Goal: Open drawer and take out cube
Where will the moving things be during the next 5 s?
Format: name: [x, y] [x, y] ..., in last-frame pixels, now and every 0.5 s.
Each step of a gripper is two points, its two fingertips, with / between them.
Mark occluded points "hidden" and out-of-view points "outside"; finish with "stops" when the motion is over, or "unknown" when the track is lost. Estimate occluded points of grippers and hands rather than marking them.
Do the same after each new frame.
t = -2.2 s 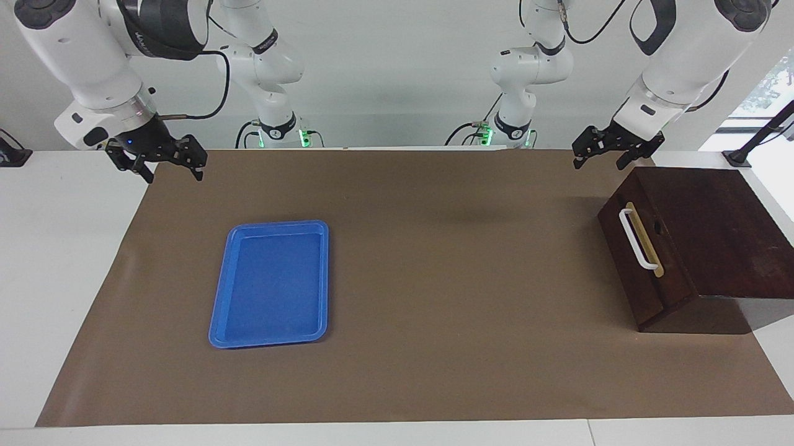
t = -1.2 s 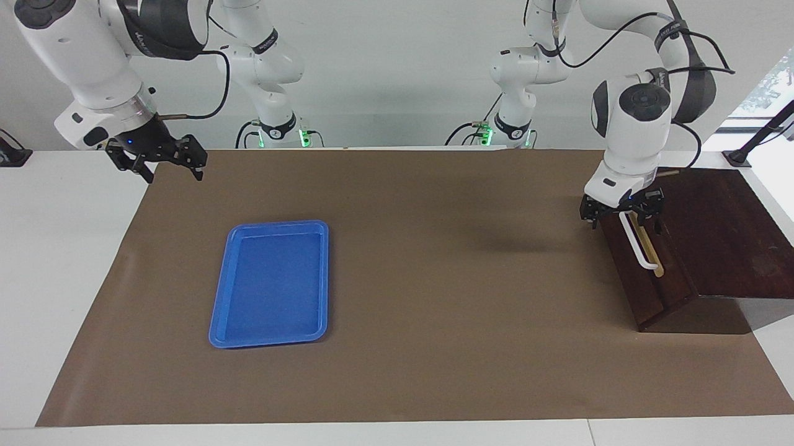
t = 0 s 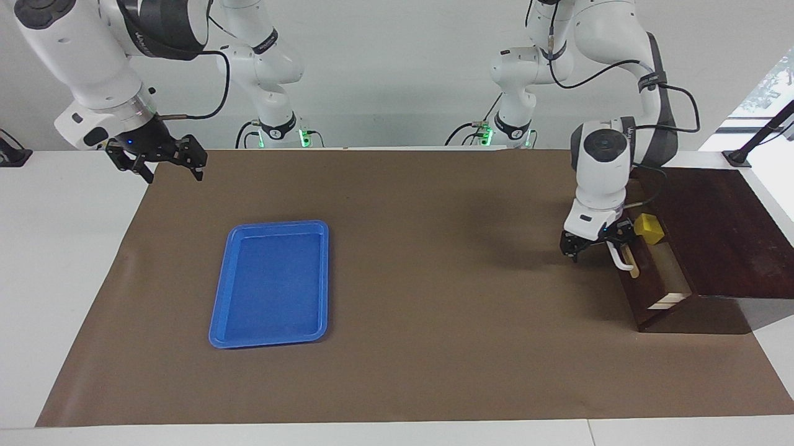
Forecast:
wooden drawer with white handle: [674, 243] [640, 245] [624, 246] stops
yellow cube: [648, 228] [614, 229] [595, 231] [593, 232] [593, 232] [574, 223] [540, 207] [446, 213] [420, 222] [417, 224] [412, 225]
robot's left gripper: [575, 260]/[613, 252] [522, 257]/[558, 248] [549, 239]/[584, 224] [627, 244]/[631, 215] [603, 246]/[601, 216] [612, 239]/[609, 221] [557, 216]/[550, 197] [456, 219]/[445, 204] [435, 229]/[424, 214] [431, 232]/[420, 217] [426, 233]/[416, 219]
robot's right gripper: [152, 179]/[198, 177] [152, 179]/[198, 177] [152, 179]/[198, 177] [152, 179]/[198, 177] [152, 179]/[198, 177] [152, 179]/[198, 177] [152, 177]/[198, 175] [156, 169]/[201, 167] [227, 180]/[255, 189] [299, 205]/[321, 220] [351, 222]/[371, 242]

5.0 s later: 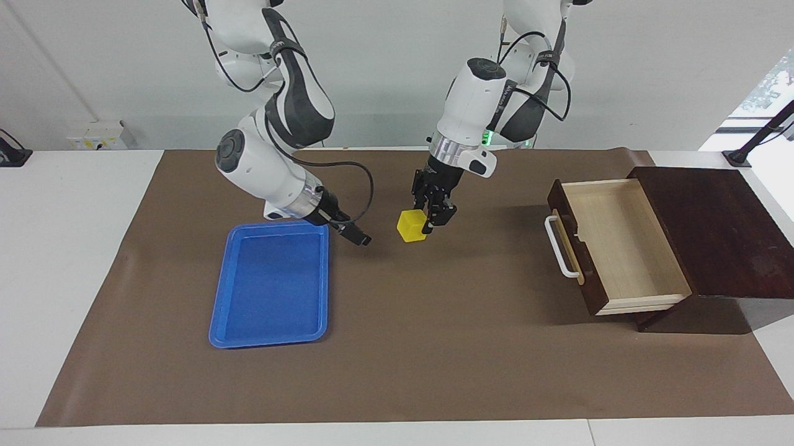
wooden drawer with white handle: [623, 247] [623, 247] [623, 247] [623, 247] [623, 247] [623, 247] [623, 247] [623, 247] [623, 247] [625, 246] [649, 244]
yellow cube: [413, 225] [403, 224] [402, 223] [402, 223] [402, 223] [402, 223] [402, 223] [399, 224] [388, 227] [324, 239] [284, 248]
robot's left gripper: [426, 233]/[416, 219] [415, 232]/[407, 218] [414, 233]/[405, 218] [414, 233]/[405, 218] [414, 233]/[405, 218] [414, 233]/[405, 218] [414, 233]/[405, 219] [417, 234]/[406, 218] [501, 256]/[484, 228] [566, 266]/[555, 237] [591, 263]/[582, 233]
robot's right gripper: [347, 221]/[367, 240] [382, 233]/[402, 255] [386, 231]/[408, 252] [389, 227]/[410, 249] [390, 223]/[412, 245] [390, 225]/[407, 242] [392, 227]/[404, 241] [388, 228]/[401, 242] [377, 229]/[388, 243] [304, 241]/[312, 257] [278, 250]/[283, 266]

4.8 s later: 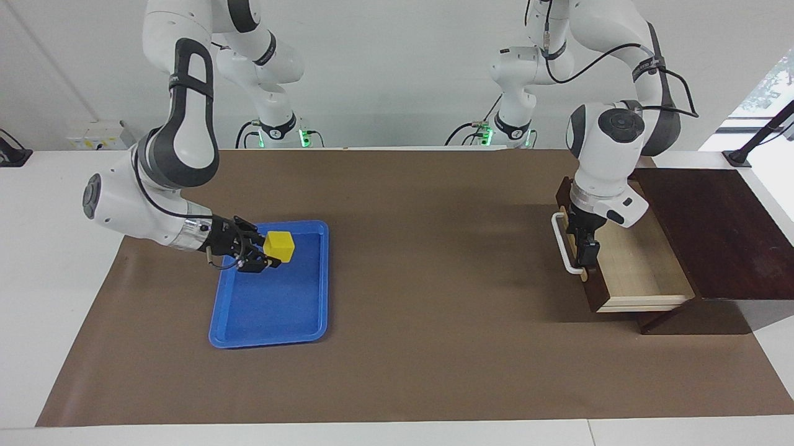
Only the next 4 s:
wooden drawer with white handle: [628, 245] [673, 243] [691, 242] stops
yellow cube: [279, 247] [289, 250] [298, 249] stops
robot's left gripper: [581, 265]/[572, 235] [632, 260]/[624, 230] [647, 257]/[643, 227] [610, 225]/[626, 198] [595, 182]/[631, 171] [579, 180]/[617, 174] [590, 177]/[629, 175] stops
robot's right gripper: [274, 246]/[279, 263] [285, 251]/[291, 266] [297, 249]/[300, 264] [298, 249]/[300, 266] [299, 243]/[301, 272] [297, 241]/[299, 271] [273, 223]/[281, 250] [211, 220]/[243, 228] [165, 178]/[210, 178]

